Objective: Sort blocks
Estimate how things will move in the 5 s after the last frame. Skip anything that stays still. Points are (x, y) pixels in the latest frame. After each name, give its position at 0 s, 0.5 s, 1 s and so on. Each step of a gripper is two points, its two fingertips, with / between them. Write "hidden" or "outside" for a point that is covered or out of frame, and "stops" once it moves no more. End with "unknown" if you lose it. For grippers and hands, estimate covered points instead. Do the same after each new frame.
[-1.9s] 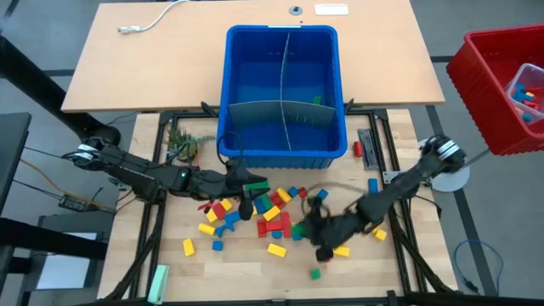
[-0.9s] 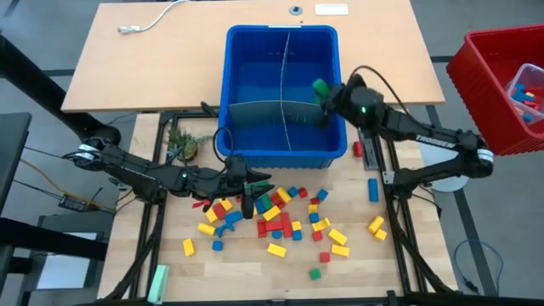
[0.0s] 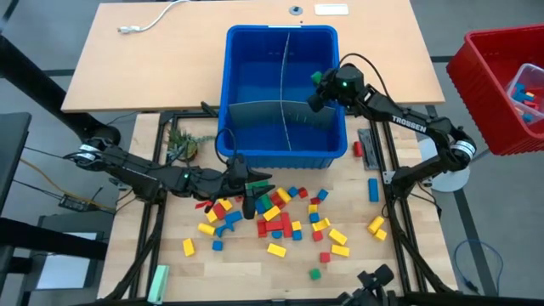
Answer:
green cube: (315, 274) (315, 274) (315, 274) (315, 274) (315, 274) (315, 274) (315, 274) (315, 274) hidden (311, 211) (314, 144)
robot's right gripper: (314, 82)/(320, 77) (312, 84)/(323, 75) (296, 154)/(296, 141) (301, 217)/(296, 203) (307, 253)/(301, 240) (320, 282)/(314, 269) (319, 281)/(314, 269) (317, 282)/(313, 270) (315, 280)/(312, 273) (314, 246)/(312, 238) (309, 145)/(312, 137)

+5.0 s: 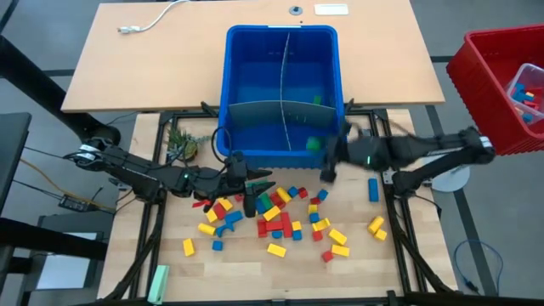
green cube: (314, 144) (322, 92) (319, 80) hidden hidden hidden hidden hidden hidden hidden hidden
green cylinder: (266, 201) (266, 201) (266, 201) (266, 201) (266, 201) (266, 201) (266, 201) (267, 201) (274, 201) stops
robot's left gripper: (272, 173)/(275, 183) (272, 173)/(275, 182) (272, 173)/(275, 183) (273, 173)/(275, 183) (273, 169)/(276, 179) (267, 176)/(269, 185) (268, 194)/(266, 203) (269, 197)/(265, 205) (273, 199)/(270, 206) stops
robot's right gripper: (309, 145)/(312, 137) (317, 92)/(322, 87) (313, 81)/(318, 76) (314, 77)/(324, 67) (309, 98)/(315, 85) (307, 129)/(309, 116) (307, 129)/(309, 117) (308, 131)/(310, 120) stops

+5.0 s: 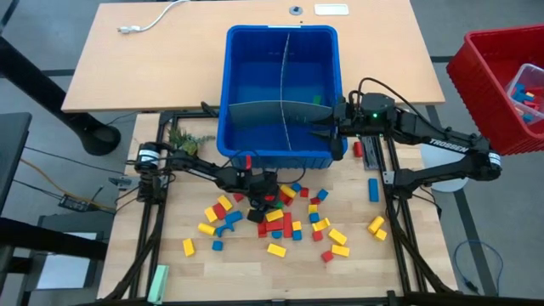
green cylinder: (277, 201) (283, 199) (291, 189) (302, 168) (303, 143) (302, 135) (302, 134) (301, 134) (304, 117) (307, 95) (320, 76)
robot's left gripper: (275, 201)/(272, 209) (277, 200)/(275, 207) (290, 186)/(289, 194) (304, 161)/(304, 170) (306, 137)/(307, 148) (302, 131)/(303, 142) (301, 131)/(303, 142) (301, 131)/(303, 142) (290, 118)/(294, 134) (258, 116)/(264, 130) (259, 124)/(265, 138)
robot's right gripper: (309, 132)/(310, 123) (309, 132)/(310, 123) (317, 130)/(318, 121) (329, 142)/(328, 133) (324, 142)/(323, 133) (306, 146)/(301, 128) (302, 143)/(297, 126) (301, 137)/(298, 128) (300, 130)/(298, 121) (302, 95)/(305, 88) (313, 76)/(319, 72)

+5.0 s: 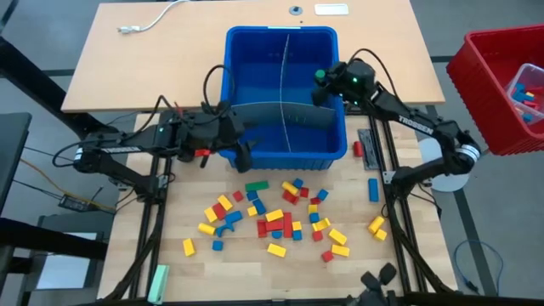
green cylinder: (320, 76) (300, 99) (286, 98) (289, 98) (290, 98) (290, 97) (289, 96) (292, 97) (300, 99) stops
long green block: (257, 185) (257, 185) (257, 185) (257, 185) (258, 186) (261, 186) (265, 187) (270, 182) (279, 166) (283, 155) (282, 155)
robot's left gripper: (259, 124)/(265, 138) (258, 134)/(263, 149) (253, 172)/(256, 185) (252, 188)/(254, 200) (255, 184)/(259, 195) (260, 184)/(262, 195) (261, 188)/(263, 195) (274, 180)/(276, 187) (282, 160)/(283, 168) (282, 153)/(283, 162) (282, 154)/(283, 163)
robot's right gripper: (313, 76)/(319, 72) (314, 77)/(325, 69) (308, 115)/(312, 103) (307, 122)/(310, 110) (307, 122)/(310, 111) (307, 124)/(310, 113) (308, 124)/(310, 113) (306, 133)/(307, 121) (301, 152)/(300, 140) (292, 163)/(289, 150) (281, 164)/(278, 151)

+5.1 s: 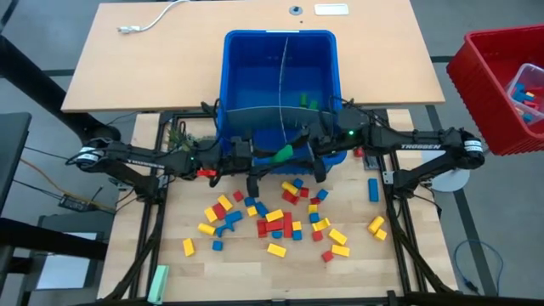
long green block: (282, 155) (283, 155) (289, 136) (295, 118) (301, 104) (308, 105) (315, 107) stops
robot's left gripper: (282, 154)/(283, 163) (282, 153)/(283, 163) (282, 152)/(283, 161) (277, 143)/(281, 154) (272, 145)/(277, 155) (272, 144)/(277, 155) (272, 145)/(277, 155) (274, 144)/(279, 155) (274, 160)/(278, 171) (259, 195)/(261, 206) (253, 209)/(255, 221)
robot's right gripper: (283, 162)/(280, 148) (283, 159)/(280, 145) (281, 155)/(280, 148) (282, 142)/(282, 135) (302, 92)/(306, 87) (315, 83)/(320, 79) (309, 87)/(317, 80) (295, 164)/(292, 151) (291, 197)/(289, 183) (293, 217)/(292, 202) (289, 224)/(290, 212)

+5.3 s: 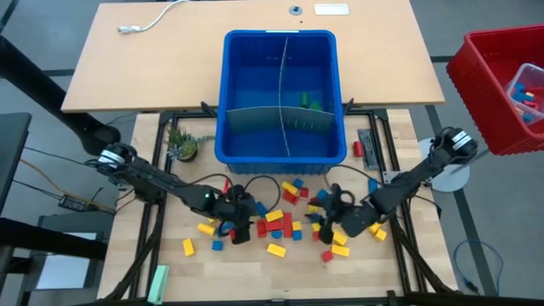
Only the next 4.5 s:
robot's left gripper: (253, 211)/(254, 223) (251, 208)/(253, 220) (257, 209)/(260, 220) (257, 210)/(259, 217) (267, 204)/(268, 211) (278, 142)/(281, 150) (254, 79)/(260, 86) (241, 64)/(248, 70) (237, 62)/(247, 70) (240, 93)/(246, 104)

